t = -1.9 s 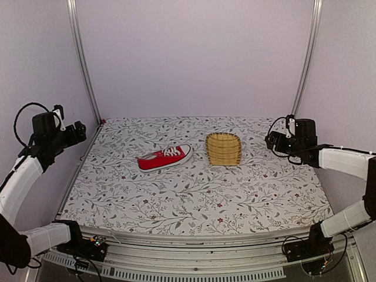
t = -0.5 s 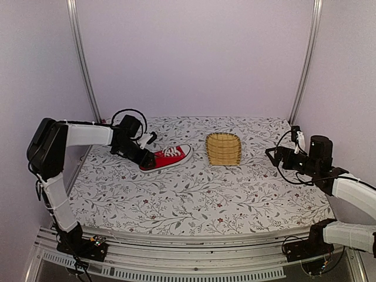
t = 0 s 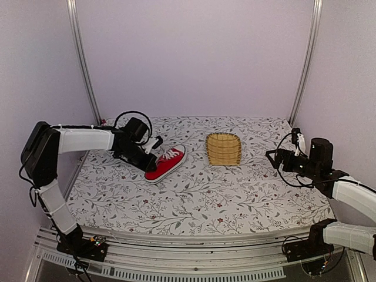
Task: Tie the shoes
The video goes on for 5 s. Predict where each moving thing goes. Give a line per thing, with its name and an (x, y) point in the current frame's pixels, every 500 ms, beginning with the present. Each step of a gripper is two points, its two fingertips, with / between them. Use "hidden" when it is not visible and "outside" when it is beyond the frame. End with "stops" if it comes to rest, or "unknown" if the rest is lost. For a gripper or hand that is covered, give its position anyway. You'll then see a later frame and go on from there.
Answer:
red sneaker with white laces: (166, 164) (129, 137) (117, 144) (155, 176) (172, 195) stops
robot's left gripper: (155, 169)/(156, 169) (123, 126)/(123, 125) (121, 127)/(121, 127) (170, 176)/(170, 176) (179, 187)/(189, 190) (145, 160)/(160, 156) (129, 167)/(142, 161) (126, 173)/(137, 166) (142, 180)/(154, 173) (156, 184)/(165, 178) (157, 185)/(164, 188)
robot's right gripper: (266, 153)/(282, 155) (266, 152)/(281, 155) (266, 153)/(281, 156) (264, 155)/(278, 159) (258, 160)/(272, 163) (221, 160)/(236, 159) (174, 182)/(185, 179) (167, 183)/(173, 181) (163, 190)/(171, 186) (173, 189)/(174, 189) (176, 188)/(177, 188)

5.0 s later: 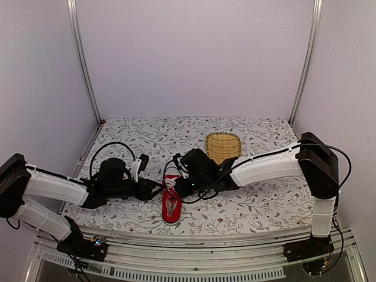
robot's left gripper: (157, 185)/(164, 187) (155, 193)/(161, 196) (153, 194)/(153, 194) (153, 193)/(153, 193) (152, 202)/(152, 202) (152, 202)/(152, 202) (155, 201)/(155, 201) (166, 201)/(166, 201) (155, 187)/(155, 187) (151, 183)/(151, 183) (150, 175)/(150, 175)
robot's right gripper: (176, 188)/(177, 188) (176, 189)/(177, 189) (170, 187)/(178, 185) (152, 172)/(161, 168) (151, 182)/(158, 175) (157, 182)/(159, 178) (166, 173)/(166, 173) (198, 189)/(199, 189) (201, 197)/(210, 195) (188, 181)/(198, 179) (192, 193)/(201, 190)

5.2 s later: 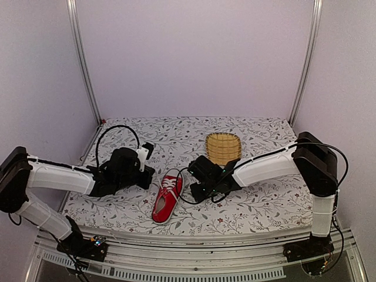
robot's left gripper: (152, 170)/(153, 170) (137, 167)/(154, 168) (154, 171)/(167, 168) (164, 172)/(174, 170) (168, 176)/(169, 176) (172, 177)/(172, 177) (177, 179)/(178, 179) (178, 178)/(179, 179) (179, 176)/(180, 177) (178, 176)/(180, 177) (172, 179)/(177, 183)
robot's right gripper: (196, 192)/(198, 192) (204, 193)/(205, 193) (205, 191)/(206, 191) (207, 190)/(208, 190) (208, 184)/(209, 184) (194, 155)/(195, 155) (180, 146)/(181, 146) (180, 143)/(181, 143) (175, 144)/(175, 143) stops

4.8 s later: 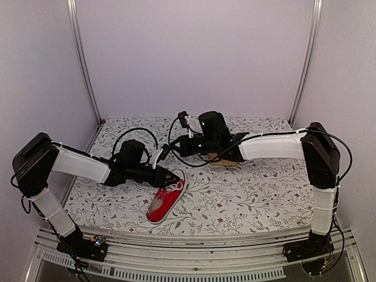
robot's left gripper: (174, 177)/(178, 179) (172, 179)/(177, 184) (175, 185)/(179, 189) (172, 184)/(173, 185) (162, 180)/(169, 185) (164, 184)/(167, 186) (161, 185)/(161, 185) stops
robot's right gripper: (171, 145)/(172, 145) (177, 148)/(178, 148) (177, 148)/(178, 148) (180, 152)/(181, 152) (186, 166)/(187, 166) (188, 178)/(188, 177) (189, 181)/(190, 180) (187, 179)/(193, 177) (185, 174)/(191, 169) (177, 179)/(181, 174) (178, 177)/(179, 177)

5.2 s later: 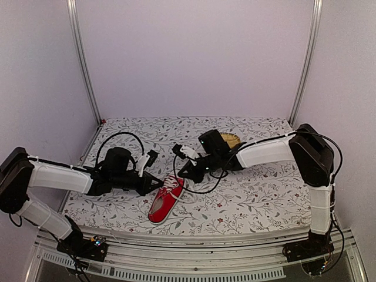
red sneaker with white laces: (167, 197) (167, 197) (166, 197) (167, 197) (166, 198) (162, 196) stops
robot's left gripper: (162, 183)/(162, 183) (161, 183)/(161, 183) (162, 183)/(162, 183) (164, 185)/(164, 185) (163, 184)/(163, 184) (161, 182)/(161, 182) (156, 181)/(156, 181) (152, 179)/(155, 181) (143, 176)/(148, 177) (153, 184)/(156, 185) (154, 183)/(157, 184)
robot's right gripper: (179, 175)/(179, 175) (175, 180)/(175, 179) (173, 185)/(173, 184) (168, 188)/(167, 187) (166, 186)/(166, 185) (168, 191)/(168, 190) (168, 191)/(168, 190) (170, 192)/(169, 191) (174, 193)/(174, 192) (173, 191)/(173, 190) (169, 184)/(169, 184)

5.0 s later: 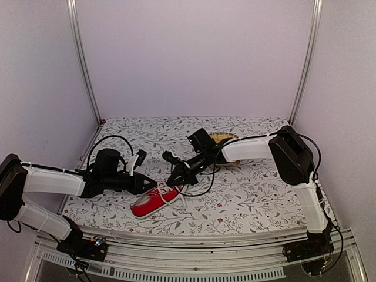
robot's left gripper: (154, 183)/(157, 184) (153, 186)/(156, 187) (154, 191)/(156, 192) (154, 192)/(156, 194) (151, 187)/(151, 187) (141, 185)/(141, 185) (142, 186)/(142, 186) (151, 201)/(151, 201) (155, 197)/(155, 197) (143, 183)/(143, 183) (145, 173)/(145, 173)
robot's right gripper: (169, 184)/(169, 183) (167, 186)/(167, 185) (167, 187)/(167, 187) (167, 187)/(167, 187) (169, 184)/(168, 179) (181, 168)/(185, 161) (171, 160)/(180, 156) (178, 172)/(188, 170) (176, 179)/(186, 176) (170, 182)/(180, 179) (163, 178)/(169, 170)

